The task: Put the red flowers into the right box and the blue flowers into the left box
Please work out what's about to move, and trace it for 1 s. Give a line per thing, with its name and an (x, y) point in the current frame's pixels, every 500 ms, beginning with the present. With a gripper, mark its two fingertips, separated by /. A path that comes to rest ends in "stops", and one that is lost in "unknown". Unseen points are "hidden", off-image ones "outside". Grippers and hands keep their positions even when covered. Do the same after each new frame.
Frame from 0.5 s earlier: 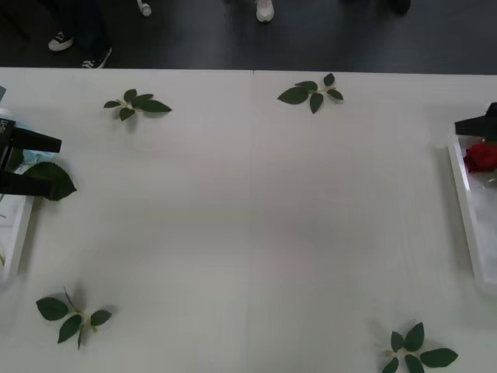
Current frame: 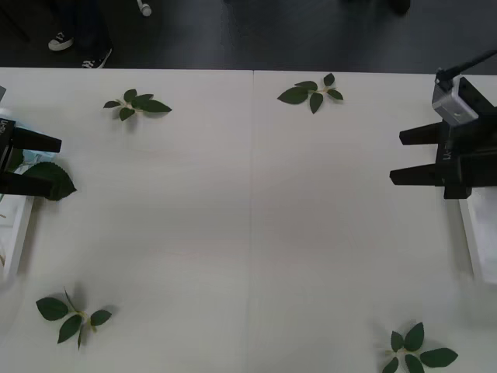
robot's right gripper: (394, 170)/(403, 138) (386, 205)/(380, 166) (383, 219)/(374, 180)

